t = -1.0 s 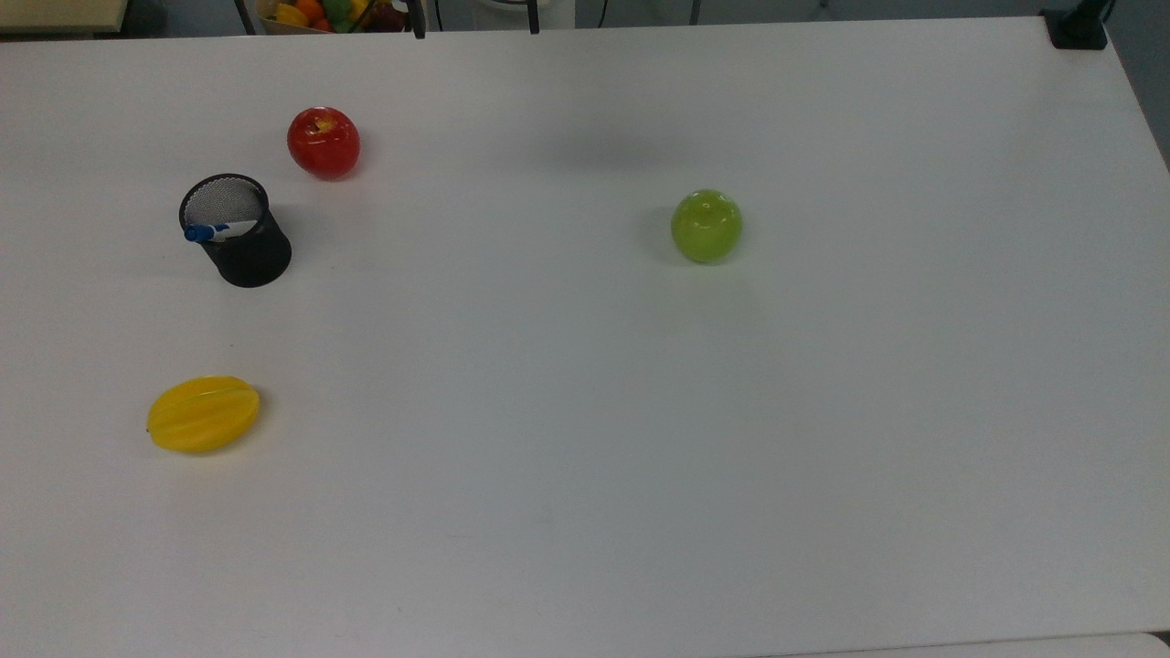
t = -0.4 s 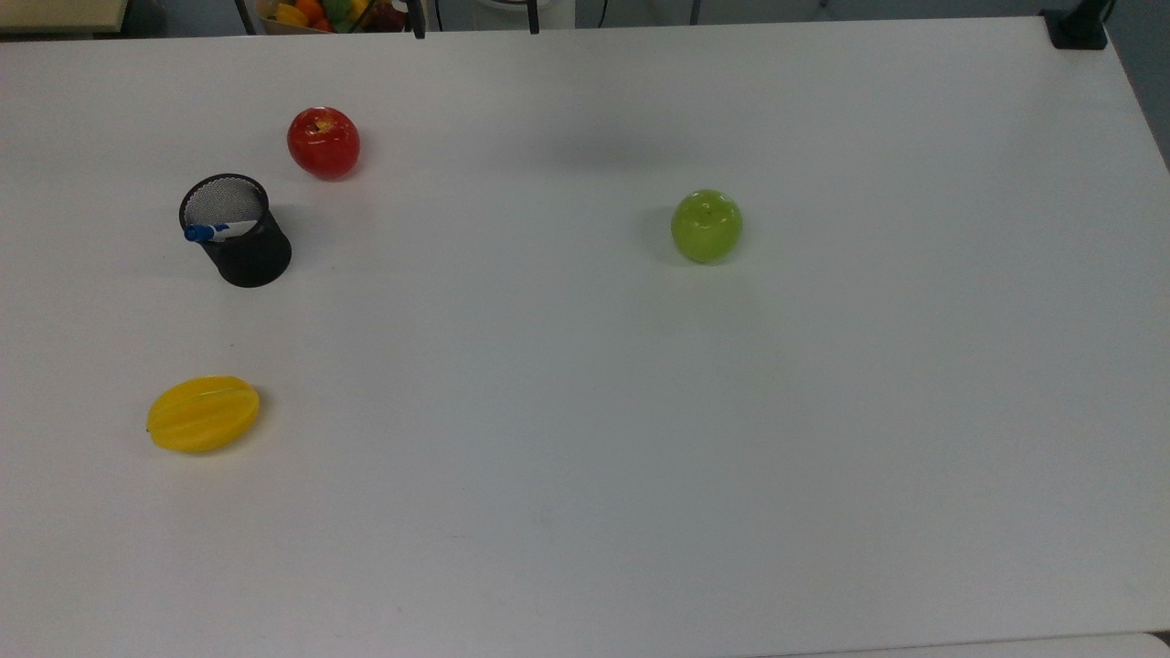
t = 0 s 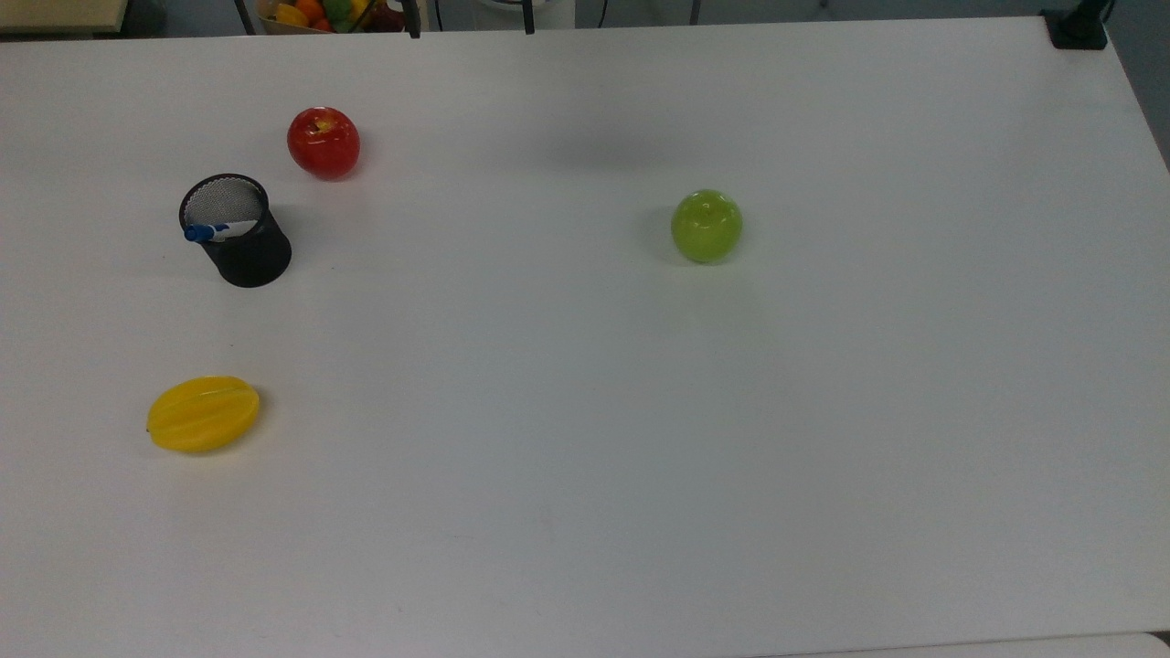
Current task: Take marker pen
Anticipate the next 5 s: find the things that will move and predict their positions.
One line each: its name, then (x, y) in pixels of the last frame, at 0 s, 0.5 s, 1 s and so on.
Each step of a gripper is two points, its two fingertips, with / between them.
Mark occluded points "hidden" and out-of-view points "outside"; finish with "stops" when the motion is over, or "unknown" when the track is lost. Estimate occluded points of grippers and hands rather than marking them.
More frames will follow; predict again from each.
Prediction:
blue and white marker pen: (230, 230) (230, 230) (230, 230) (230, 230) (230, 230) (230, 230) (230, 230) (230, 230) (221, 227) (177, 196) (175, 154)
gripper: (421, 35)/(524, 31) (364, 30)/(469, 32) (238, 34)/(345, 50) (154, 80)/(256, 108) (139, 132)/(219, 158) (160, 188)/(209, 204) (156, 207)/(200, 223) (168, 228)/(211, 242) (180, 234)/(195, 239) (147, 211)/(163, 217) (95, 119)/(114, 126)

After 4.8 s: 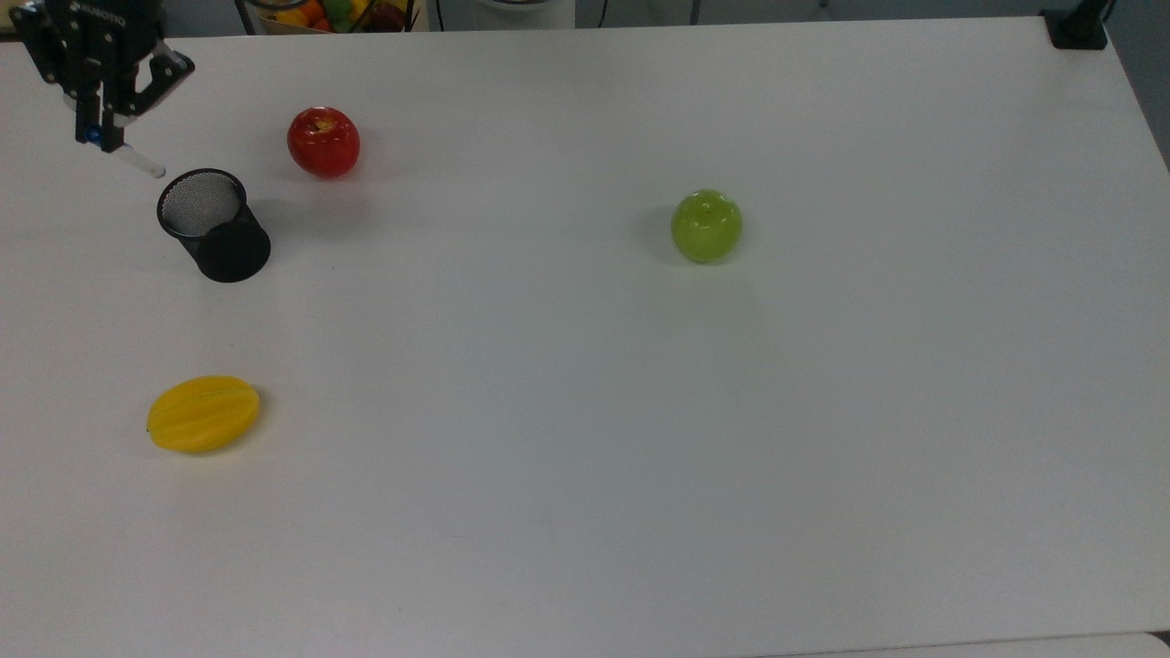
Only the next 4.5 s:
blue and white marker pen: (126, 154) (254, 155) (445, 198) (572, 245) (606, 284) (627, 314) (638, 340) (624, 336) (627, 336) (637, 338)
gripper: (91, 145)/(109, 152) (218, 144)/(236, 149) (453, 202)/(471, 203) (585, 261)/(601, 262) (601, 313)/(617, 314) (616, 337)/(640, 337) (590, 334)/(667, 334) (575, 293)/(665, 292) (556, 161)/(652, 160) (485, 30)/(584, 35)

